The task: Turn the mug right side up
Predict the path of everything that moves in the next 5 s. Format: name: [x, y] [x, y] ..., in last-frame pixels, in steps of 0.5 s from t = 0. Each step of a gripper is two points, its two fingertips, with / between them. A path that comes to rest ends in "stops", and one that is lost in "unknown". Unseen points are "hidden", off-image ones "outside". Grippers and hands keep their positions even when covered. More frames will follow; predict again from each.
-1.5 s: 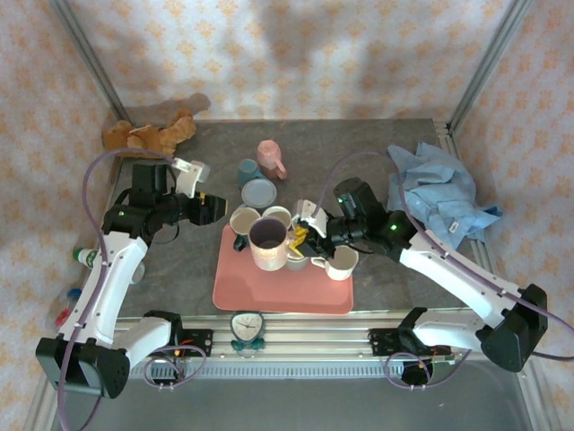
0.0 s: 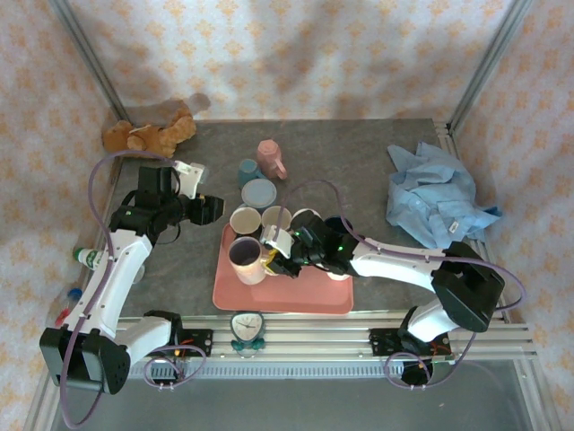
peach mug with purple interior: [248, 260] [246, 263] [243, 265] [244, 260] [237, 259] stops
robot's left gripper: [205, 198]/[222, 203] [205, 198]/[222, 203] [206, 199]/[223, 204] [206, 199]/[223, 204] [207, 200]/[224, 204] [207, 200]/[224, 204] [208, 200]/[224, 205] [206, 196]/[225, 196] [221, 189]/[241, 185] [224, 178]/[244, 173] [232, 179]/[251, 177]
robot's right gripper: [266, 262]/[268, 258] [265, 258]/[267, 253] [262, 270]/[263, 265] [261, 263]/[263, 258] [256, 264]/[258, 259] [252, 262]/[254, 257] [248, 261]/[255, 247] [258, 228]/[270, 215] [303, 183]/[318, 181] [293, 182]/[307, 180] [280, 172]/[291, 169]

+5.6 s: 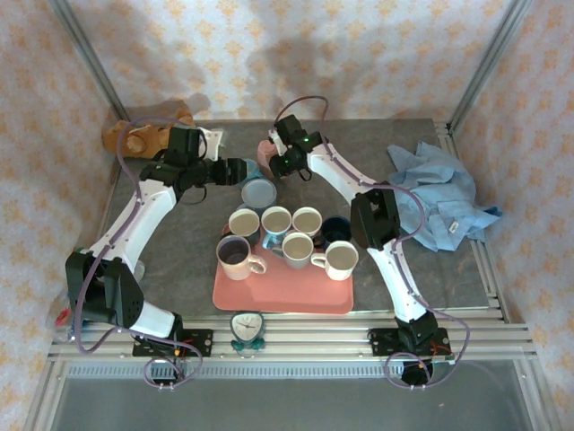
pink faceted mug: [270, 159] [270, 159] [267, 157] [271, 158] [275, 160] [284, 143] [296, 121] [300, 120] stops
robot's left gripper: [227, 168]/[245, 169] [228, 169]/[246, 169] [228, 169]/[246, 170] [227, 169]/[245, 170] [229, 170]/[246, 170] [234, 165]/[250, 164] [245, 165]/[255, 158] [273, 161]/[274, 151] [286, 158]/[285, 149] [292, 148]/[290, 140] [295, 145]/[294, 142]
robot's right gripper: [276, 170]/[287, 165] [275, 168]/[284, 164] [274, 167]/[280, 164] [276, 166]/[278, 165] [281, 170]/[283, 168] [291, 146]/[294, 144] [302, 139]/[305, 139] [302, 137]/[304, 138] [303, 137]/[305, 138] stops

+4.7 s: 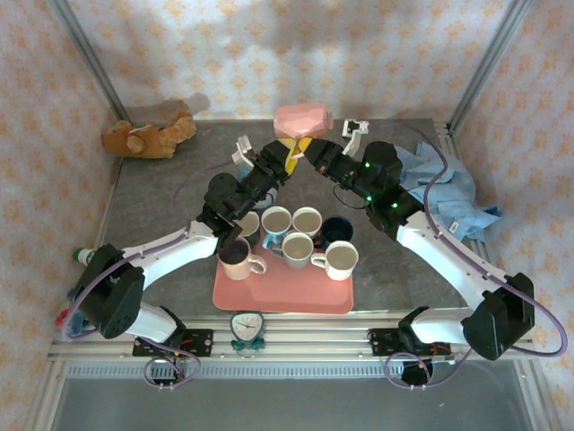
pink faceted mug: [303, 123] [303, 121] [306, 124] [308, 129] [304, 134] [300, 157] [303, 206] [314, 268] [327, 286] [331, 288] [333, 289]
robot's left gripper: [295, 147]/[294, 141] [295, 145]/[294, 142] [296, 145]/[295, 143] [296, 148]/[296, 146] [290, 155]/[292, 153] [279, 164]/[282, 165] [283, 207]/[285, 210] [296, 265]/[295, 270] [311, 282]/[311, 287] [314, 281]/[314, 286] [318, 282]/[317, 287]
robot's right gripper: [302, 143]/[303, 144] [302, 141]/[303, 142] [302, 142]/[308, 146] [305, 146]/[315, 151] [316, 161]/[330, 165] [361, 162]/[377, 169] [370, 180]/[385, 188] [372, 192]/[388, 199] [372, 192]/[389, 200] [372, 197]/[389, 204] [373, 199]/[389, 207]

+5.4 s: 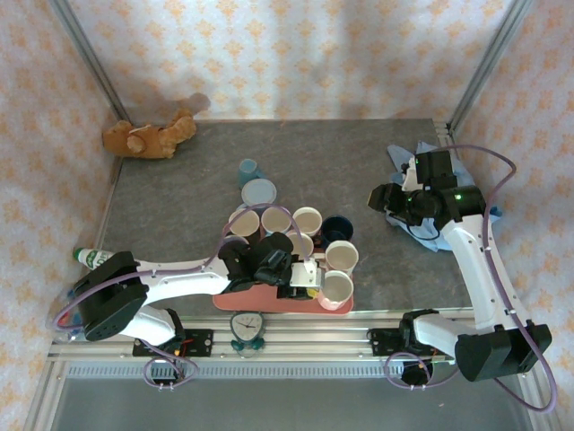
wide light blue mug: [258, 197] [258, 197] [258, 197] [258, 197] [258, 197] [266, 195] [284, 193] [291, 192] [290, 191] [285, 183] [283, 175]
small teal mug: [250, 173] [250, 173] [250, 173] [250, 173] [250, 173] [252, 173] [256, 179] [258, 182] [258, 182] [254, 181] [252, 180]
robot's left gripper: [318, 277]/[317, 292] [305, 260]/[306, 278] [276, 203]/[285, 219] [224, 174]/[236, 172] [232, 195]/[245, 189] [245, 202]/[256, 196] [272, 190]/[283, 184] [253, 176]/[265, 170] stops
robot's right gripper: [373, 202]/[390, 210] [373, 203]/[390, 211] [362, 197]/[377, 203] [314, 182]/[328, 181] [296, 175]/[309, 176] [294, 175]/[308, 176] [303, 180]/[316, 182] [302, 182]/[315, 186] [301, 189]/[311, 193] [299, 183]/[305, 185] [295, 152]/[303, 154]

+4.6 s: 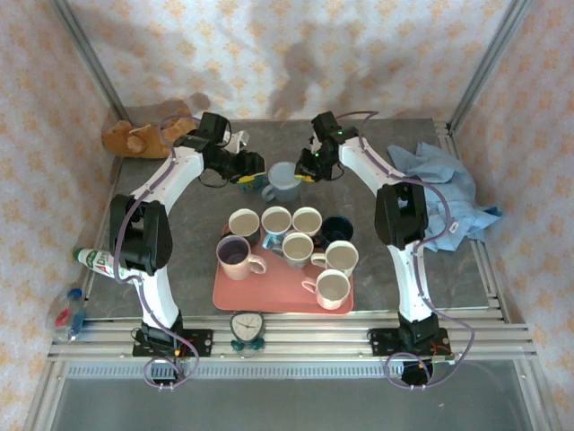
wide light blue mug: [283, 181] [283, 173] [283, 165] [285, 161] [288, 162] [291, 162] stops
small teal mug: [253, 181] [251, 179] [249, 178] [248, 178] hidden hidden hidden hidden [249, 167] stops
robot's left gripper: [254, 176]/[265, 171] [254, 177]/[265, 172] [264, 175]/[275, 172] [259, 175]/[275, 173] [259, 170]/[279, 170] [272, 172]/[289, 171] [275, 168]/[290, 166] [245, 164]/[260, 162] stops
robot's right gripper: [298, 176]/[303, 178] [295, 150]/[306, 153] [298, 149]/[311, 153] [308, 155]/[321, 161] [308, 151]/[320, 158] [313, 152]/[326, 158] [303, 156]/[314, 161] [292, 168]/[300, 170] [288, 172]/[297, 174] [287, 170]/[298, 173] [295, 177]/[306, 179]

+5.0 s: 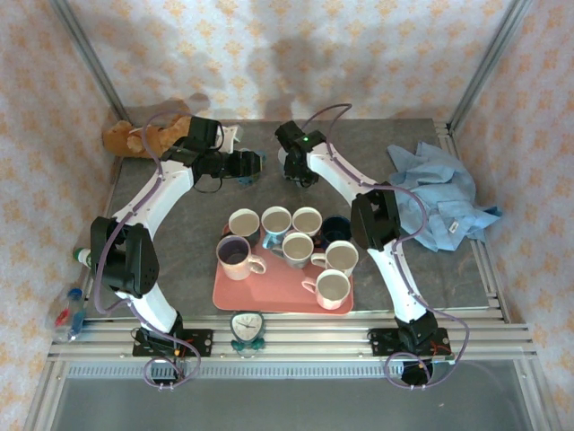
wide light blue mug: [293, 163] [295, 161] [296, 160] [292, 160] [285, 139] [290, 117] [293, 109] [292, 111] [296, 114] [301, 124] [302, 140]
robot's left gripper: [245, 168]/[260, 166] [245, 169]/[259, 167] [246, 173]/[260, 170] [247, 171]/[261, 169] [248, 160]/[258, 149] [259, 150]/[259, 135] [275, 150]/[274, 135] [283, 141]/[282, 134] [287, 138]/[287, 134] [289, 139]/[289, 135] [282, 150]/[284, 149]
robot's right gripper: [296, 178]/[306, 179] [297, 170]/[307, 171] [298, 176]/[306, 176] [298, 176]/[302, 176] [287, 149]/[291, 150] [287, 143]/[289, 146] [289, 132]/[291, 135] [286, 137]/[287, 140] [292, 139]/[293, 142] [294, 137]/[299, 148] [332, 149]/[344, 158]

